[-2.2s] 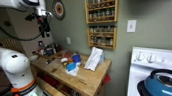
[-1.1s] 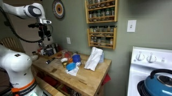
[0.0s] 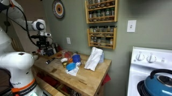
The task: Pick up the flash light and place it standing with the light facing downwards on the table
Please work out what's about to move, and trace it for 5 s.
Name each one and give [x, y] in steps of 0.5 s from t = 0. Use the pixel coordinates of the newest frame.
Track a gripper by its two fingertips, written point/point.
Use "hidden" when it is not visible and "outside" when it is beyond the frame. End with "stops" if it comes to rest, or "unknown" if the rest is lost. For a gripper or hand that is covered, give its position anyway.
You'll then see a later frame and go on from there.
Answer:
gripper: [47, 50]/[41, 50] [52, 54]/[45, 55] [52, 54]/[46, 55] [55, 55]/[49, 55] [57, 58]/[51, 58] [58, 58]/[53, 58] [58, 58]/[52, 58] [58, 59]/[54, 59] [57, 59]/[56, 59] [57, 58]/[56, 58] [56, 55]/[56, 55]

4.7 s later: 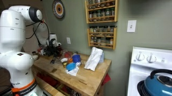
black flashlight: [53, 60] [54, 61] [56, 61] [55, 61] [55, 61] [54, 61] [53, 59] [52, 57] [51, 56] [52, 56] [53, 55]
gripper: [56, 56]/[56, 56] [55, 54]/[55, 54] [56, 54]/[54, 54] [58, 57]/[52, 57] [57, 58]/[52, 58] [57, 59]/[55, 59] [56, 58]/[54, 58] [54, 55]/[52, 54] [53, 53]/[51, 53] [54, 54]/[52, 53] [54, 51]/[52, 51]

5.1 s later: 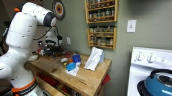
gripper: [54, 51]/[52, 51] [53, 51]/[51, 51] [50, 50]/[48, 51] [50, 50]/[48, 51] [51, 51]/[49, 51] [51, 51]/[49, 51] [51, 51]/[49, 51] [53, 50]/[49, 52] [53, 49]/[48, 51] [54, 47]/[47, 47] [52, 49]/[46, 48]

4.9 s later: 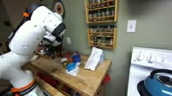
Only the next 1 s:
gripper: [53, 48]/[46, 47] [52, 51]/[45, 50] [53, 52]/[46, 51]

